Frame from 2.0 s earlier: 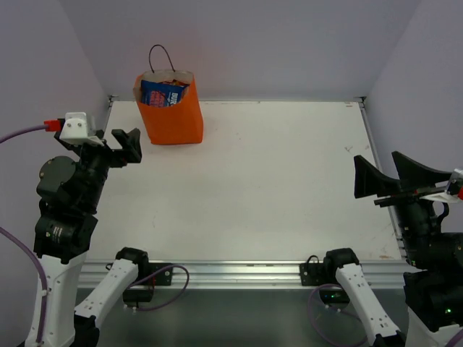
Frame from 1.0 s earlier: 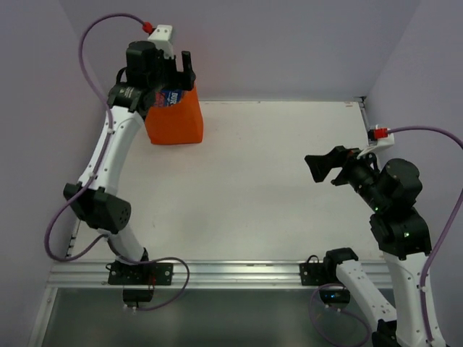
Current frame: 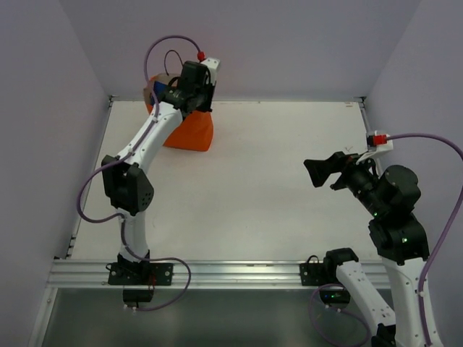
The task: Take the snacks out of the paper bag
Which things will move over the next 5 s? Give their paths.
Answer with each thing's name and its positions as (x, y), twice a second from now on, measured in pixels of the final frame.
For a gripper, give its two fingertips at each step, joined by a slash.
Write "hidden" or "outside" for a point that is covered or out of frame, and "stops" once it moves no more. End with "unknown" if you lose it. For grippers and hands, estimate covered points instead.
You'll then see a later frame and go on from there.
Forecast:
orange paper bag: (181, 114) (226, 158) (226, 155) (226, 155) (226, 155) (222, 155) (210, 155) (210, 158) (212, 164) stops
blue Burts crisp packet: (174, 101) (225, 145) (224, 145) (224, 145) (223, 145) (219, 144) (213, 146) (215, 150) (218, 155) stops
large red snack bag: hidden (239, 147) (239, 149) (239, 149) (239, 149) (235, 148) (224, 156) (227, 160) (230, 168) stops
robot's left gripper: (210, 105)/(210, 105) (226, 155)/(228, 156) (206, 128)/(224, 133) (190, 148)/(206, 148) (189, 144)/(197, 143) (191, 138)/(191, 138) (188, 125)/(188, 125) (189, 124)/(189, 124) (204, 131)/(204, 131) stops
robot's right gripper: (306, 159)/(331, 156) (307, 160)/(332, 156) (308, 161)/(334, 157) (308, 163)/(333, 158) (307, 165)/(332, 159) (287, 161)/(309, 154) (225, 143)/(247, 125) (206, 140)/(229, 137) (213, 154)/(235, 160) (214, 149)/(233, 155) (222, 153)/(224, 154)

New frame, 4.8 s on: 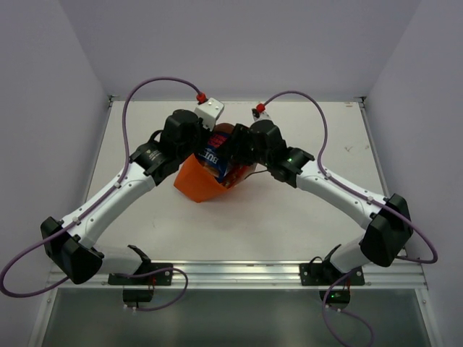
blue Burts crisp packet: (218, 155) (221, 155) (290, 121) (280, 149) (279, 155) stops
purple snack packet: hidden hidden (216, 162) (217, 162) (218, 162) (217, 162) (217, 162) (220, 158) (247, 135) (315, 132) (324, 164)
robot's right gripper: (217, 149)/(228, 153) (228, 150)/(228, 150) (303, 120)/(304, 120) (289, 145)/(292, 146) (278, 128)/(299, 131) (221, 154)/(239, 140) (217, 164)/(228, 155) (224, 160)/(224, 160) (256, 135)/(256, 135) (325, 132)/(325, 132) (318, 149)/(333, 160)

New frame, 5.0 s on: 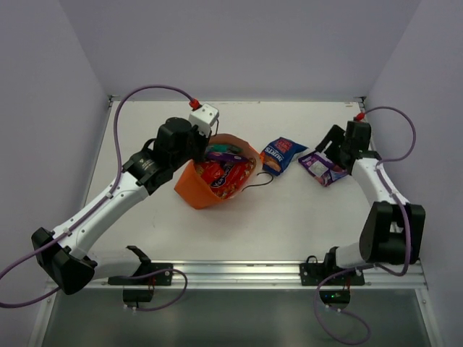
orange paper bag: (215, 171) (215, 172) (215, 173) (215, 175) (216, 175) (213, 171) (198, 159) (194, 156) (194, 158) (194, 160) (194, 162)
purple snack packet: (224, 157) (224, 157) (224, 158) (224, 159) (225, 156) (244, 136) (279, 136) (271, 182) (277, 202) (282, 204) (283, 205)
teal snack packet: (221, 150) (221, 150) (220, 151) (219, 153) hidden (216, 158) (202, 147) (197, 145) (198, 147) (199, 147) hidden
small red snack packet: (211, 171) (211, 171) (211, 172) (211, 173) (212, 175) (210, 174) (194, 159) (185, 155) (185, 157) stops
large red snack bag: (230, 177) (230, 178) (229, 180) (229, 182) (231, 182) (230, 176) (213, 163) (203, 164) (202, 167) stops
robot's left gripper: (208, 140)/(208, 140) (208, 140)/(208, 140) (209, 141)/(209, 141) (210, 142)/(210, 142) (208, 141)/(208, 141) (200, 138)/(200, 138) (179, 123)/(179, 123) (181, 121)/(181, 121) (187, 126)/(187, 126) (190, 128)/(190, 128) (193, 131)/(193, 131)
robot's right gripper: (316, 147)/(331, 158) (247, 146)/(261, 129) (226, 167)/(232, 149) (224, 169)/(229, 155) (230, 159)/(230, 159) (249, 132)/(250, 131) (306, 125)/(306, 125) (271, 186)/(271, 186) (260, 182)/(278, 174) (217, 167)/(226, 147) (203, 165)/(210, 147)

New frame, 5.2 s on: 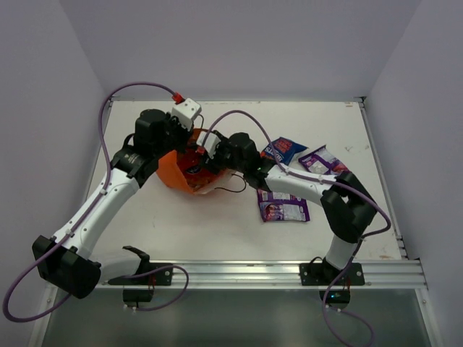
teal snack packet: hidden hidden hidden (215, 135) (242, 133) (233, 178) (229, 200) stops
robot's left gripper: (193, 132)/(193, 132) (193, 133)/(193, 133) (192, 132)/(192, 132) (188, 130)/(188, 130) (182, 128)/(182, 128) (174, 125)/(174, 125) (179, 125)/(179, 125) (189, 128)/(189, 128) (193, 130)/(193, 130) stops
robot's right gripper: (202, 160)/(209, 143) (198, 152)/(204, 137) (203, 150)/(203, 150) (218, 123)/(218, 123) (290, 108)/(290, 107) (244, 167)/(244, 167) (234, 179)/(244, 174) (219, 157)/(227, 140) (193, 177)/(199, 156) (189, 174)/(200, 152) (194, 164)/(194, 164)

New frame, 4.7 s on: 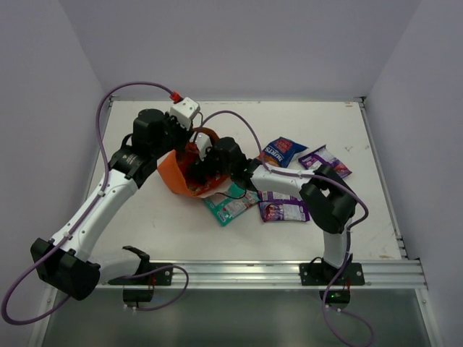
orange paper bag: (194, 164) (195, 165) (192, 164) (188, 162) (186, 162) (187, 165) (189, 168) (189, 169) (192, 171) (191, 167) (184, 162)
teal snack packet: (231, 200) (231, 200) (231, 200) (231, 200) (231, 200) (231, 200) (231, 200) (231, 200) (231, 201) (235, 206) (239, 210)
small red snack packet: (188, 162) (190, 160) (201, 153) (237, 126) (248, 123) (239, 137) stops
large red snack bag: (204, 176) (206, 177) (204, 173) (199, 167) (198, 167) (198, 170) (198, 175) (198, 178) (200, 180) (202, 172) (225, 129)
robot's left gripper: (193, 132)/(193, 132) (192, 131)/(192, 131) (183, 129)/(183, 129) (172, 127)/(172, 127) (171, 128)/(171, 128) (175, 130)/(175, 130) (183, 135)/(183, 135) (185, 136)/(185, 136) (187, 138)/(187, 138) (183, 136)/(183, 136) (174, 133)/(174, 133)
robot's right gripper: (191, 172)/(202, 154) (194, 164)/(194, 164) (208, 147)/(208, 146) (258, 118)/(259, 117) (250, 126)/(250, 125) (237, 138)/(251, 122) (210, 177)/(211, 153) (210, 193)/(209, 172) (206, 182)/(206, 182) (212, 156)/(212, 156) (224, 116)/(225, 115)

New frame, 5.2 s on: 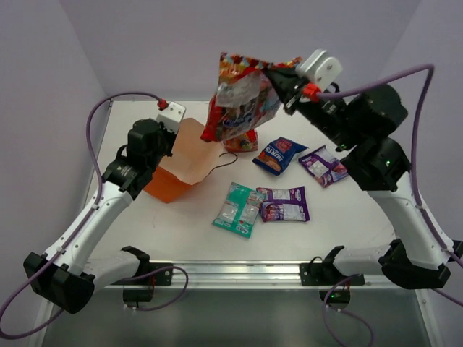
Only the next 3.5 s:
orange paper bag: (180, 160) (172, 156) (171, 155) (175, 150) (172, 150) stops
large red snack bag: (244, 97) (285, 71) (287, 110) (315, 121) (327, 128) stops
robot's left gripper: (168, 132)/(168, 132) (150, 131)/(150, 131) (149, 132)/(149, 132) (149, 130)/(149, 130) (145, 129)/(153, 127) (126, 127)/(154, 120) (76, 119)/(113, 112) (52, 140)/(92, 132)
robot's right gripper: (264, 65)/(264, 64) (294, 45)/(294, 45) (291, 97)/(291, 97) (324, 94)/(342, 102) (322, 94)/(348, 103) (327, 108)/(355, 111) (365, 139)/(404, 135) (385, 163)/(428, 161)

